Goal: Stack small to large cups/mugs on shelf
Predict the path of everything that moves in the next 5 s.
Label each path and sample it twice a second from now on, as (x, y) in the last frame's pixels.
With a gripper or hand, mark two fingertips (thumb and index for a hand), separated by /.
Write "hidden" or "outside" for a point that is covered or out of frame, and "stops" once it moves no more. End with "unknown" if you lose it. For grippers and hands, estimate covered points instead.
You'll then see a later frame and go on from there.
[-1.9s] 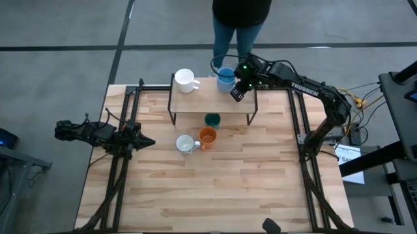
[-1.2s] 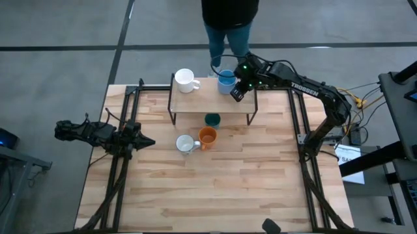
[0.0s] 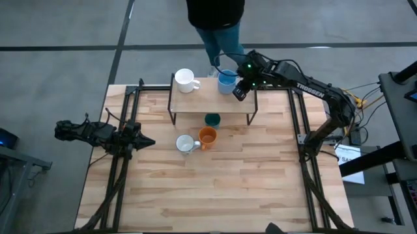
hand on the right: outside outside outside outside outside outside outside (178, 2)/(175, 7) (195, 0)/(192, 4) (206, 0)/(204, 3) (215, 0)/(213, 2)
robot's left gripper: (155, 143)/(155, 143) (155, 143)/(155, 143) (155, 143)/(155, 143) (155, 143)/(155, 143) (155, 142)/(155, 142) (155, 139)/(155, 139) (163, 142)/(163, 142) (168, 143)/(168, 143) (182, 124)/(182, 124) (190, 131)/(190, 131) (200, 129)/(198, 134)
robot's right gripper: (236, 87)/(238, 85) (231, 98)/(233, 95) (234, 131)/(234, 131) (258, 127)/(258, 127) (262, 132)/(262, 132) (262, 137)/(262, 137) stops

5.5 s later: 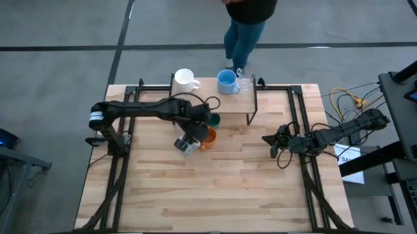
robot's left gripper: (204, 136)/(200, 141) (207, 140)/(202, 144) (206, 141)/(203, 146) (212, 139)/(209, 144) (209, 140)/(206, 145) (209, 141)/(206, 146) stops

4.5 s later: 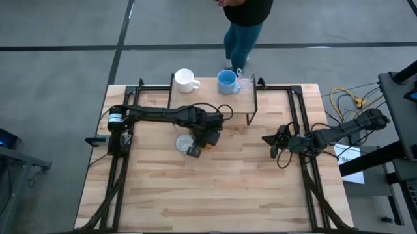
hand on the left: (219, 0)/(216, 1) (220, 0)/(216, 1) (222, 0)/(220, 2) (223, 1)/(219, 3) (221, 1)/(217, 3) (219, 1)/(214, 3) (217, 1)/(212, 3) (223, 4)/(220, 8) (236, 8)/(234, 15) (248, 10)/(248, 17) (253, 2)/(255, 7)
hand on the right: (221, 1)/(218, 5) (222, 1)/(219, 5) (224, 1)/(222, 5) (226, 2)/(224, 7) (226, 3)/(223, 7) (223, 3)/(221, 7) (221, 3)/(218, 7) (226, 4)/(224, 9) (237, 6)/(235, 12) (249, 6)/(247, 13) (257, 1)/(253, 6)

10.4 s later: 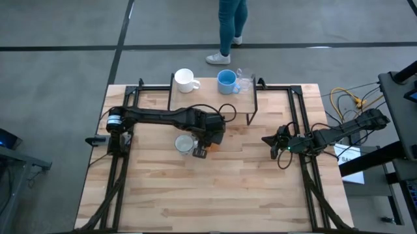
orange mug: (210, 140) (209, 135) (208, 129) (207, 122) (206, 112) (205, 104) (205, 99) (205, 96) stops
robot's left gripper: (213, 142)/(213, 142) (210, 136)/(210, 136) (206, 129)/(206, 129) (205, 119)/(205, 119) (201, 106)/(201, 106) (203, 102)/(203, 102) (202, 97)/(202, 97) (202, 94)/(202, 94) stops

